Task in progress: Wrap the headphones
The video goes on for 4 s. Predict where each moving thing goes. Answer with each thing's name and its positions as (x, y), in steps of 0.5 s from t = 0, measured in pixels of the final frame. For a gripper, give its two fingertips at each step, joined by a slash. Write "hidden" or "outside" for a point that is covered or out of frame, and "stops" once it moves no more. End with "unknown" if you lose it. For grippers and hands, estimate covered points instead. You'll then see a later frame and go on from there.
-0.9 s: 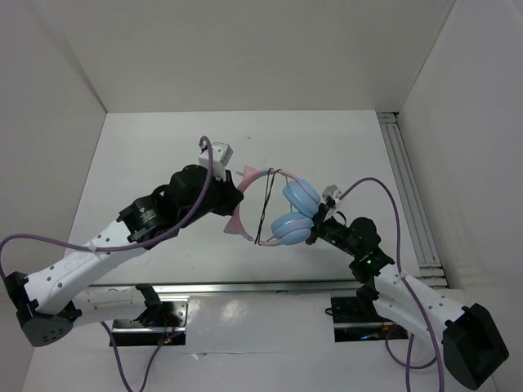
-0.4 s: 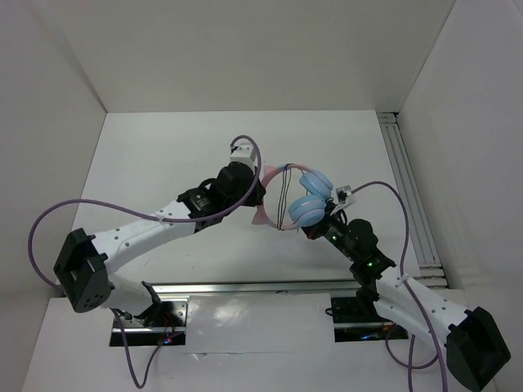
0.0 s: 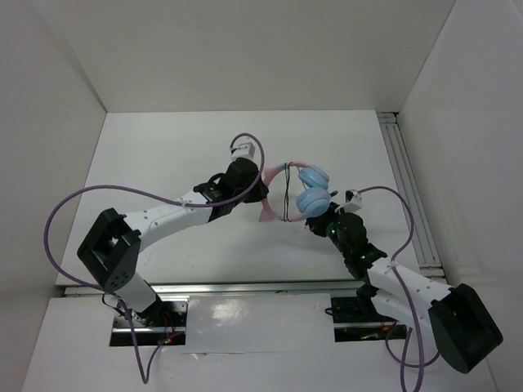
pink and blue cat-ear headphones with black cable: (296, 192) (305, 184) (313, 188) (315, 179) (323, 170) (320, 161) stops
robot's left gripper: (263, 188)/(265, 188) (273, 188)/(275, 188) (279, 190)/(281, 190) (281, 182)/(283, 181) (292, 171)/(293, 171) (287, 158)/(291, 157) (274, 160)/(297, 156) (228, 133)/(257, 128) (112, 208)/(142, 205)
robot's right gripper: (306, 212)/(306, 212) (298, 211)/(298, 211) (307, 212)/(308, 212) (297, 216)/(306, 219) (303, 212)/(322, 218) (309, 216)/(331, 224) (307, 217)/(330, 223) (310, 190)/(338, 192) (328, 186)/(359, 185)

